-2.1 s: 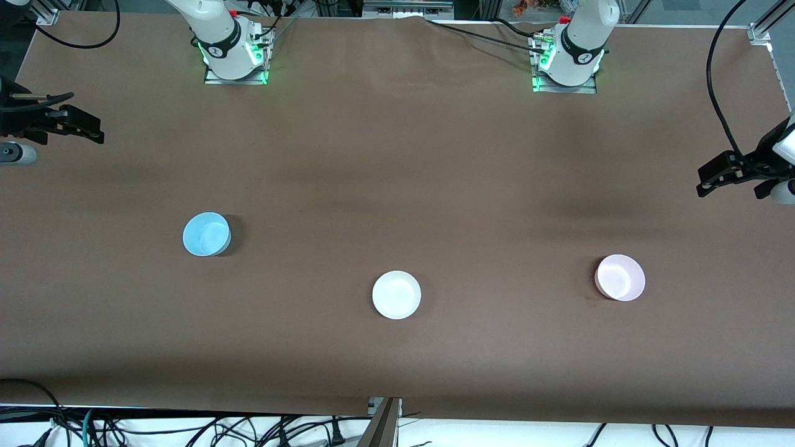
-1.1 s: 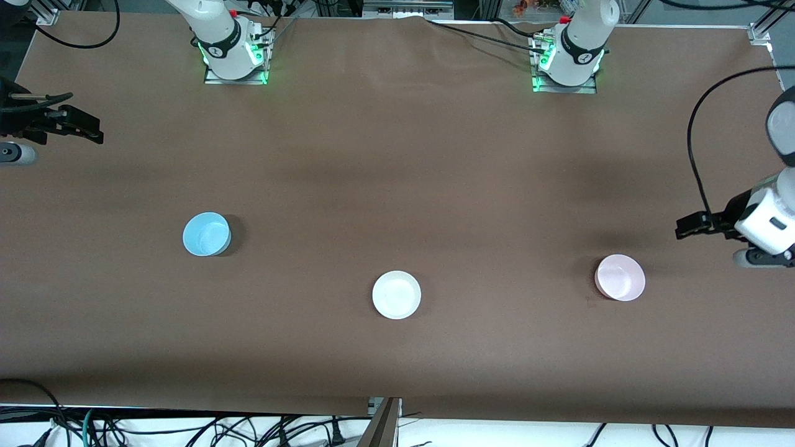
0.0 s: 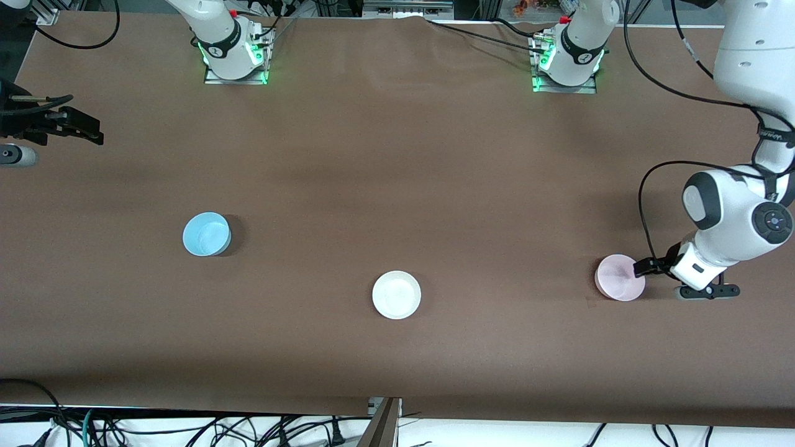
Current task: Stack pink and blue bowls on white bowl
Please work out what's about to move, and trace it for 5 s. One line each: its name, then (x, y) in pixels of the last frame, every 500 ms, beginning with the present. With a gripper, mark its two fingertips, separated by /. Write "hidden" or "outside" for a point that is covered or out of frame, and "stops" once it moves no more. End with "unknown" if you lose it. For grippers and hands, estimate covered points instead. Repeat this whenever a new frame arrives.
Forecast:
pink bowl: (620, 277) (620, 277) (619, 278) (618, 281) (610, 286) (563, 287) (499, 283) (455, 286) (427, 296) (406, 298) (399, 294)
robot's left gripper: (637, 275)/(670, 273) (636, 279)/(662, 276) (639, 280)/(651, 278) (637, 281)/(639, 280) (636, 284)/(637, 283) (584, 281)/(585, 281) (512, 269)/(513, 268) (468, 273)/(469, 273) (438, 279)/(438, 278) (418, 283)/(419, 283) (409, 276)/(410, 276)
robot's right gripper: (47, 141)/(99, 140) (54, 145)/(105, 145) (68, 157)/(116, 156) (79, 181)/(125, 180) (99, 207)/(140, 207) (125, 224)/(162, 224) (144, 238)/(177, 239) (160, 243)/(191, 244) (169, 239)/(198, 239) (171, 239)/(199, 238) (178, 239)/(196, 239)

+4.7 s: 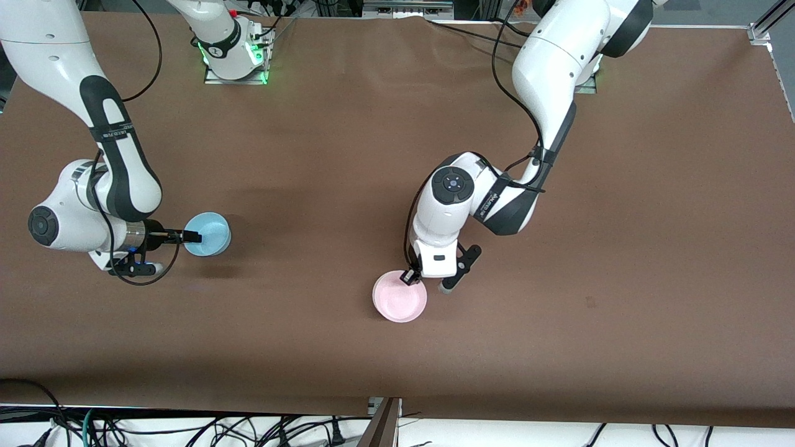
blue bowl: (206, 233) (206, 233) (206, 233) (209, 240) (224, 245) (273, 245) (335, 256) (370, 274) (383, 283) (395, 281) (398, 284)
robot's left gripper: (413, 279)/(414, 279) (409, 276)/(410, 275) (411, 276)/(411, 275) (412, 275)/(413, 274) (413, 278)/(414, 276) (410, 285)/(418, 275) (432, 291)/(439, 279) (521, 283)/(530, 271) (650, 253)/(665, 245) (668, 231)/(692, 228) (664, 204)/(690, 201)
robot's right gripper: (174, 239)/(198, 239) (182, 239)/(195, 239) (182, 239)/(195, 239) (191, 240)/(192, 240) (200, 248)/(201, 247) (247, 246)/(248, 246) (313, 253)/(314, 253) (350, 269)/(351, 270) (363, 278)/(364, 278) (375, 276)/(376, 276) (377, 278)/(378, 279)

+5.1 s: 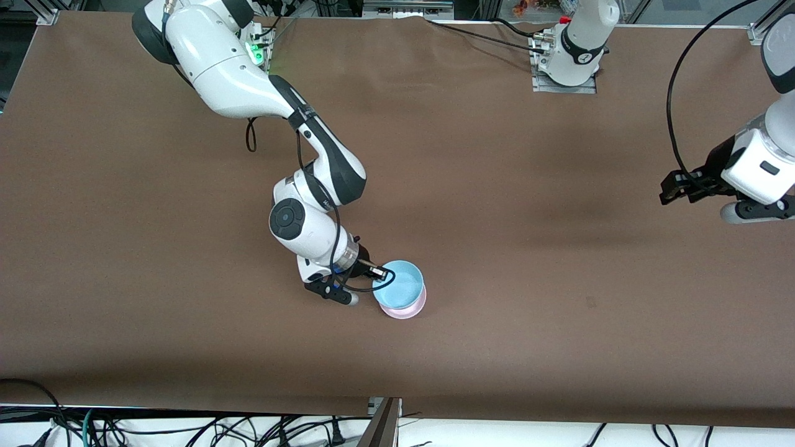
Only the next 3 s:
robot's left gripper: (662, 199)/(688, 197) (654, 191)/(684, 189) (647, 192)/(694, 189) (648, 193)/(695, 190) (654, 197)/(702, 194) (658, 201)/(707, 199) (665, 210)/(716, 210)
robot's right gripper: (378, 279)/(379, 279) (381, 278)/(382, 279) (381, 279)/(381, 279) (377, 278)/(384, 281) (326, 262)/(358, 272) (208, 242)/(250, 237) (107, 191)/(155, 188)

